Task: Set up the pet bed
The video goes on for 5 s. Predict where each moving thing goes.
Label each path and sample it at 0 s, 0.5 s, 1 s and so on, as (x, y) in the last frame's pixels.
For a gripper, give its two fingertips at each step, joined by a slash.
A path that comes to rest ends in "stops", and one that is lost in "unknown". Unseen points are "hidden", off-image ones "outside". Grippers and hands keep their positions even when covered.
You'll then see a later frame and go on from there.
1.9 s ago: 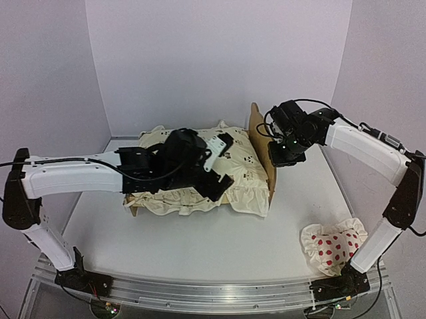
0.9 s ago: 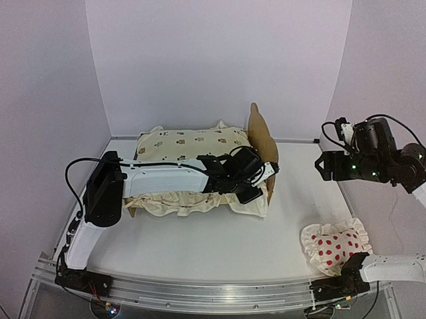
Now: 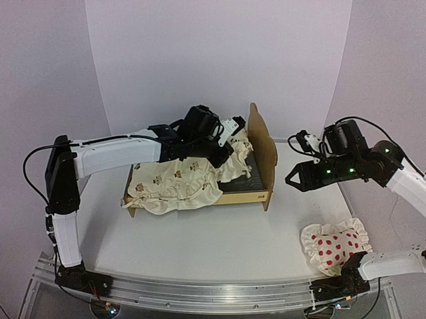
cream bear-print cushion with ties: (184, 166) (181, 165) (177, 163) (172, 161) (170, 160) (170, 160) (172, 164) stops
wooden pet bed frame: (203, 168) (203, 168) (203, 168) (197, 171) stops
robot's left gripper: (231, 151)/(231, 151) (220, 143)/(220, 143) (210, 132)/(210, 132) (204, 126)/(204, 126) (201, 124)/(201, 124) (198, 125)/(199, 125) (199, 131)/(199, 131) (199, 136)/(199, 136) stops
robot's right gripper: (287, 180)/(300, 177) (250, 176)/(257, 174) (234, 174)/(241, 171) (226, 174)/(233, 171) (217, 170)/(223, 166) (211, 173)/(211, 173) (218, 166)/(224, 165) (230, 183)/(241, 178) (223, 191)/(230, 187) (215, 187)/(220, 184) (219, 189)/(220, 188)

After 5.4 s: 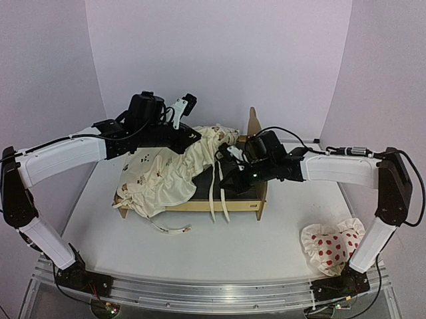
cream bear-print cushion with ties: (173, 165) (173, 165) (173, 166) (172, 166) (172, 167) (173, 169) (174, 170) (175, 171) (176, 171) (176, 172) (179, 173)
robot's left gripper: (199, 137)/(199, 137) (199, 138)/(199, 138) (198, 138)/(198, 138) (198, 138)/(198, 138) (198, 138)/(199, 139) (198, 142)/(198, 142) (199, 149)/(199, 149) (201, 151)/(201, 151) (202, 153)/(202, 153) (202, 153)/(202, 154) (208, 161)/(208, 161)
robot's right gripper: (221, 185)/(221, 185) (224, 150)/(225, 150) (227, 165)/(228, 165) (227, 172)/(227, 172) (228, 185)/(228, 185) (224, 189)/(227, 188) (223, 192)/(240, 187) (242, 229)/(254, 222) (233, 225)/(245, 217) (232, 222)/(239, 218) (248, 228)/(248, 228)

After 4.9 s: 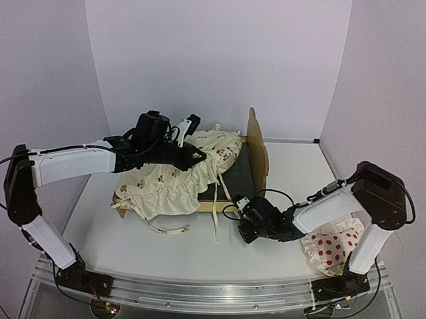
cream bear-print cushion with ties: (177, 173) (184, 175) (186, 176) (188, 177) (189, 179) (188, 177) (190, 172) stops
robot's left gripper: (204, 157)/(205, 157) (224, 174)/(224, 174) (232, 172)/(241, 175) (222, 173)/(235, 181) (211, 210)/(220, 216) (214, 209)/(221, 215) (209, 204)/(221, 212) (195, 223)/(207, 231) (197, 234)/(207, 241) (209, 245)/(209, 245) (223, 239)/(224, 239)
robot's right gripper: (242, 224)/(242, 224) (257, 238)/(257, 238) (266, 251)/(266, 251) (279, 246)/(279, 246) (280, 223)/(280, 223) (275, 253)/(275, 253) (246, 267)/(255, 263) (246, 256)/(259, 250) (250, 256)/(259, 251) (248, 256)/(249, 255) (240, 260)/(243, 259)

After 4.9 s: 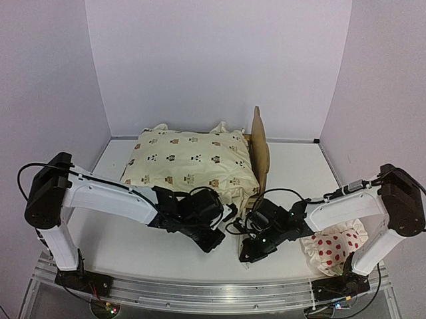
cream bear-print cushion with ties: (190, 171) (190, 171) (190, 171) (185, 168) stops
wooden pet bed frame: (198, 169) (198, 169) (198, 169) (191, 165) (188, 163) stops
robot's left gripper: (219, 243)/(219, 243) (230, 238)/(231, 239) (246, 238)/(247, 238) (248, 241)/(248, 241) (246, 244)/(246, 245) (240, 247)/(240, 247) (228, 240)/(228, 240) (221, 238)/(221, 238) (223, 231)/(227, 236) (215, 233)/(227, 248) (225, 244)/(225, 244)
robot's right gripper: (241, 260)/(241, 260) (255, 247)/(264, 244) (260, 235)/(273, 231) (241, 213)/(255, 218) (234, 221)/(243, 226) (237, 224)/(238, 224) (256, 224)/(256, 224) (258, 229)/(259, 229) (247, 221)/(247, 221) (239, 212)/(239, 212) (243, 216)/(243, 217)

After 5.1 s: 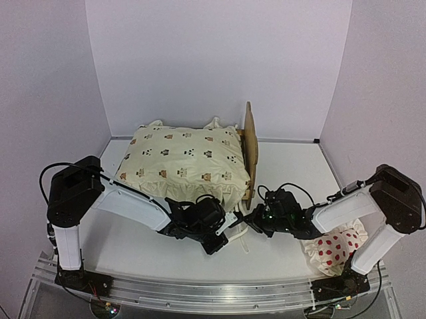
robot's left gripper: (225, 243)/(225, 243) (227, 236)/(227, 236) (225, 236)/(226, 236) (225, 222)/(232, 230) (226, 227)/(230, 231) (228, 238)/(230, 240) (228, 243)/(229, 244) (226, 240)/(228, 241) (226, 238)/(229, 240) (220, 235)/(227, 247) (237, 242)/(242, 254)
robot's right gripper: (244, 219)/(245, 219) (251, 224)/(256, 227) (252, 223)/(265, 229) (261, 234)/(275, 235) (250, 250)/(264, 248) (242, 251)/(250, 249) (245, 251)/(245, 251) (248, 249)/(248, 249) (256, 252)/(256, 252) stops

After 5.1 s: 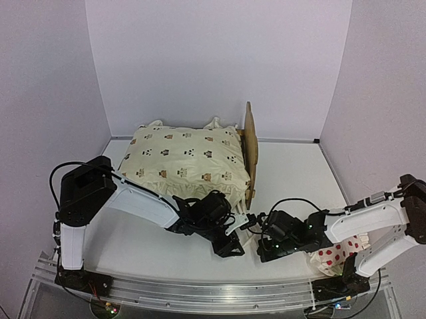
robot's left gripper: (238, 242)/(243, 254) (248, 241)/(251, 247) (243, 244)/(247, 252) (241, 243)/(242, 243) (223, 232)/(224, 233) (223, 236)/(225, 238) (218, 222)/(229, 235) (223, 221)/(234, 230) (234, 223)/(240, 235) (242, 218)/(246, 226) (246, 217)/(246, 218)
robot's right gripper: (259, 252)/(259, 252) (259, 248)/(259, 248) (260, 242)/(260, 242) (263, 242)/(263, 242) (269, 248)/(269, 248) (258, 243)/(258, 243) (255, 243)/(255, 243) (249, 228)/(249, 228) (247, 224)/(247, 224) stops

